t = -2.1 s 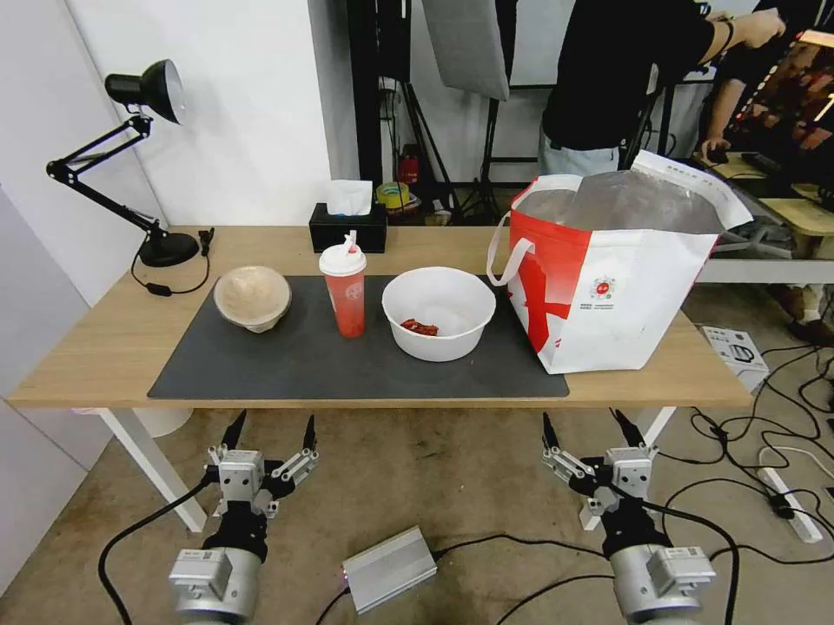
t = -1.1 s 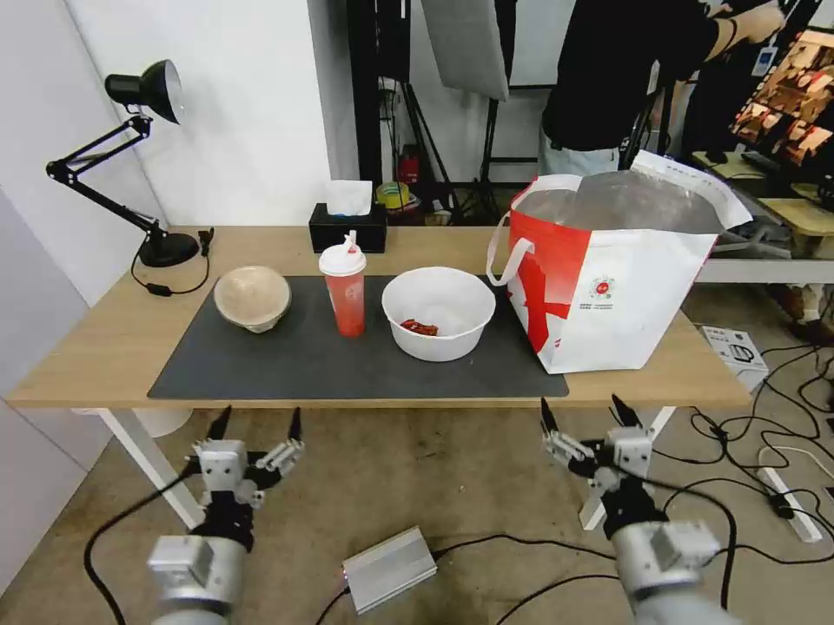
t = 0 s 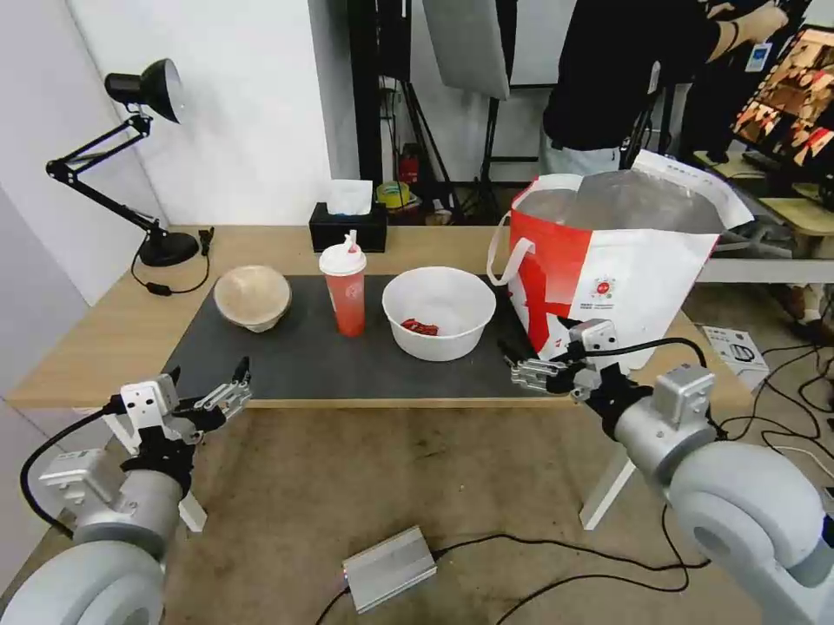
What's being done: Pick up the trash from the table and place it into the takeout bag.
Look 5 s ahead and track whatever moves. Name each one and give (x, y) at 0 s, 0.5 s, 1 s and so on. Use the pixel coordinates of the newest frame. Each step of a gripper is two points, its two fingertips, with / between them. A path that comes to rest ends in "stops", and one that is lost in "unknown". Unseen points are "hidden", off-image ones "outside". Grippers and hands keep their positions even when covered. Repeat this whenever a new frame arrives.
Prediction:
robot's left gripper: (176, 373)/(247, 360) (178, 373)/(249, 359) (184, 377)/(253, 363) (187, 383)/(256, 368) (187, 385)/(257, 370) (198, 384)/(266, 370) (204, 383)/(271, 370) (210, 385)/(276, 373) (216, 388)/(281, 375) stops
robot's right gripper: (563, 319)/(502, 343) (527, 301)/(470, 329) (506, 277)/(454, 313) (477, 268)/(433, 310) (459, 269)/(421, 313) (460, 289)/(427, 332) (461, 300)/(432, 343) (456, 301)/(431, 348) (447, 307)/(424, 353) (438, 307)/(416, 353) (435, 305)/(413, 350)

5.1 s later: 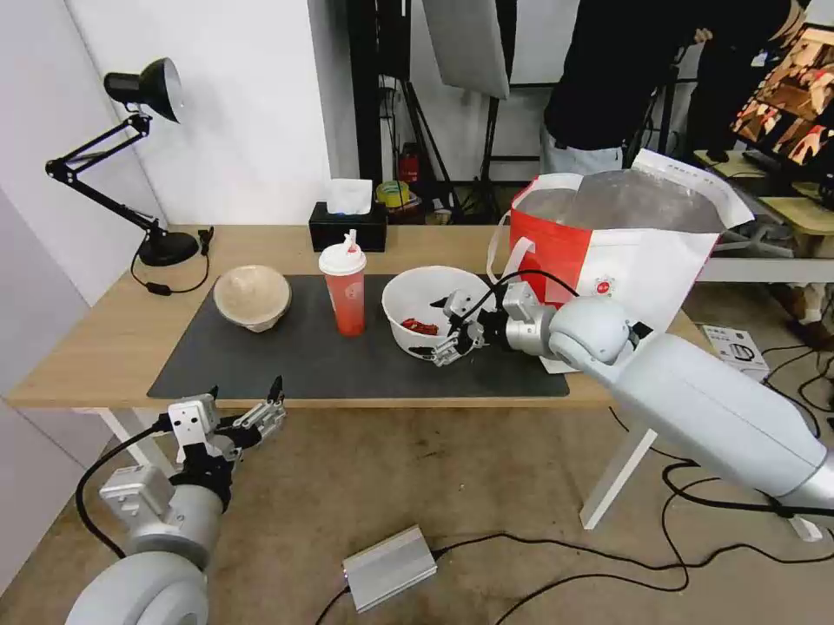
white plastic bowl with red scraps: (438, 312) (438, 312) (438, 312) (439, 311) (441, 308) (442, 306) (445, 305) (444, 303) (441, 299) (433, 288) (427, 276)
robot's right gripper: (434, 305)/(412, 350) (430, 309)/(408, 352) (431, 312)/(410, 353) (426, 326)/(413, 350) (419, 338)/(418, 340) (414, 336)/(414, 336) (414, 330)/(414, 330) (412, 328)/(412, 328) (407, 319)/(407, 319) (397, 306)/(397, 307) (391, 297)/(391, 298)

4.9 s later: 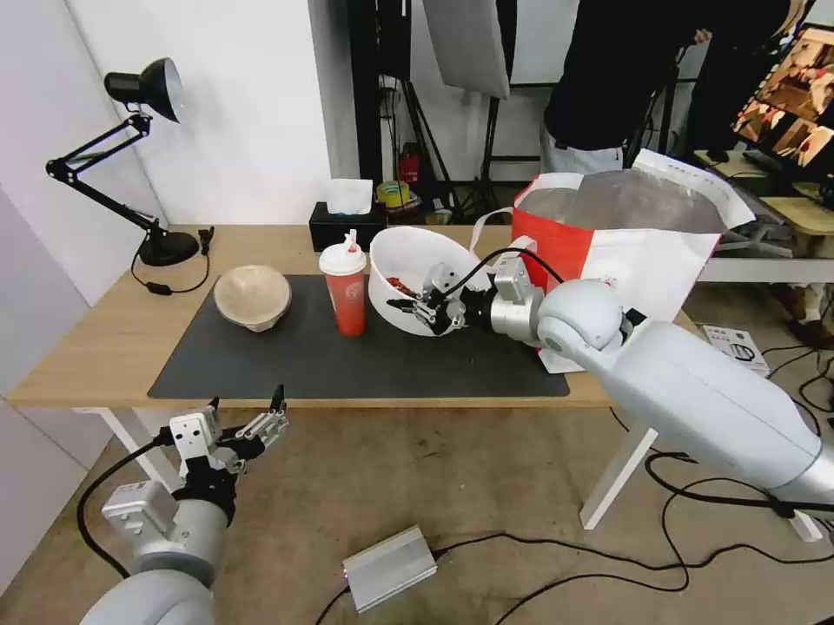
white plastic bowl with red scraps: (426, 280) (432, 266) (438, 258) (434, 236) (430, 215) (424, 195) (410, 175) (402, 156) (402, 146) (408, 133) (432, 131)
robot's left gripper: (215, 403)/(282, 388) (218, 403)/(285, 389) (224, 405)/(290, 391) (224, 406)/(290, 392) (224, 407)/(290, 392) (228, 407)/(293, 392) (231, 408)/(296, 392) stops
robot's right gripper: (390, 300)/(390, 300) (397, 291)/(397, 291) (405, 277)/(404, 278) (409, 250)/(409, 250) (400, 228)/(400, 229) (389, 212)/(389, 213) (374, 191)/(374, 191) (365, 172)/(365, 172) (363, 159)/(363, 159) (370, 144)/(370, 144) (398, 143)/(398, 144)

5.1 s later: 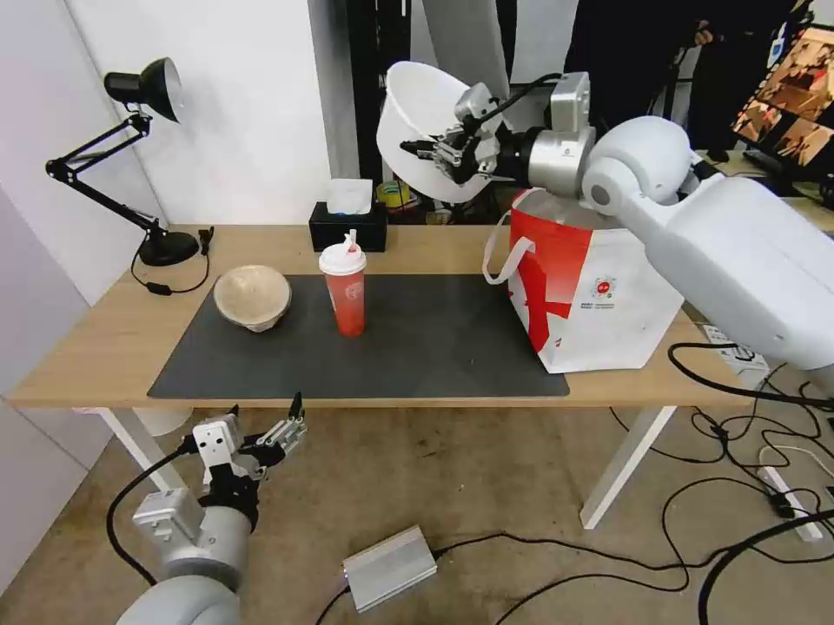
white plastic bowl with red scraps: (438, 131) (477, 135) (512, 139) (540, 154) (562, 167) (570, 174) (564, 186) (557, 201) (556, 208) (555, 216) hidden
robot's right gripper: (404, 145)/(404, 145) (444, 146)/(444, 146) (480, 148)/(480, 148) (506, 160)/(506, 160) (528, 175)/(528, 175) (539, 178)/(539, 178) (544, 167)/(531, 177) (557, 153)/(522, 180) (565, 147)/(525, 179) (564, 147)/(523, 179) (557, 129)/(509, 160)

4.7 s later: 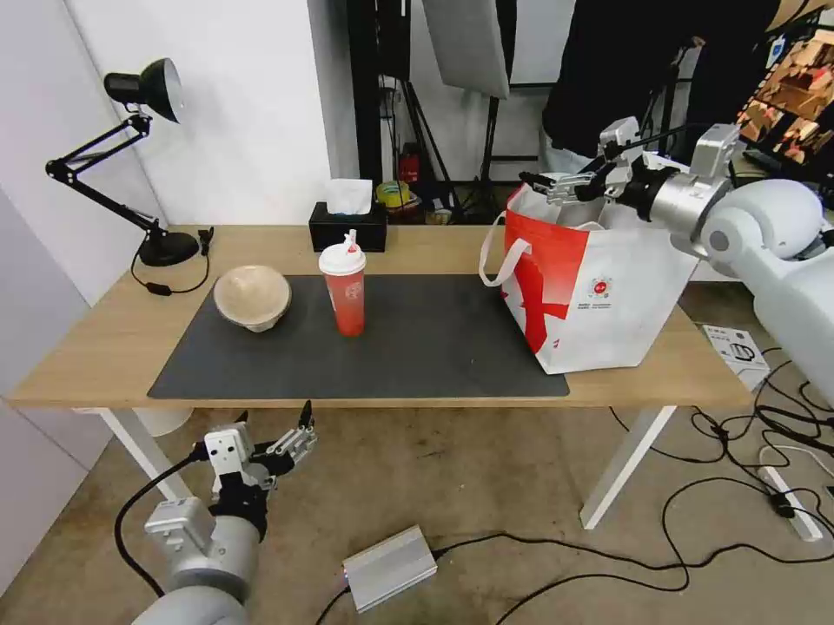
robot's left gripper: (244, 417)/(309, 404) (232, 421)/(299, 406) (230, 422)/(297, 406) (219, 426)/(287, 408) stops
robot's right gripper: (564, 143)/(521, 174) (551, 120)/(498, 152) (548, 141)/(486, 167) (538, 214)/(472, 230) (540, 276)/(475, 287) (543, 318)/(478, 328) (540, 352)/(476, 362) (543, 378)/(478, 388) (551, 392)/(485, 399) (544, 403)/(479, 409) (539, 403)/(475, 411)

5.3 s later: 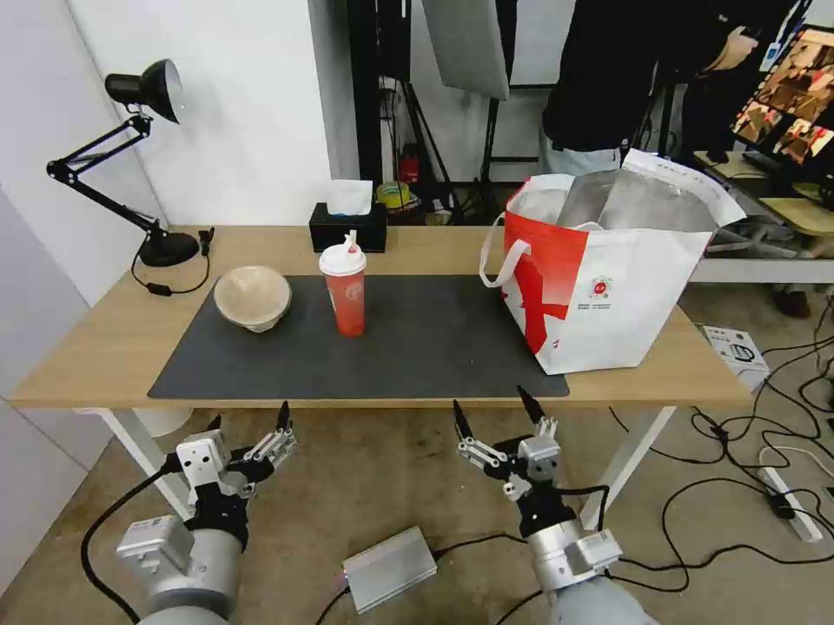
robot's right gripper: (520, 388)/(457, 403) (498, 356)/(438, 380) (463, 324)/(407, 355) (432, 310)/(378, 343) (423, 302)/(370, 333) (417, 304)/(365, 331) (406, 296)/(355, 323) (398, 297)/(349, 323) (394, 293)/(345, 317) (388, 289)/(341, 310) (385, 287)/(339, 307)

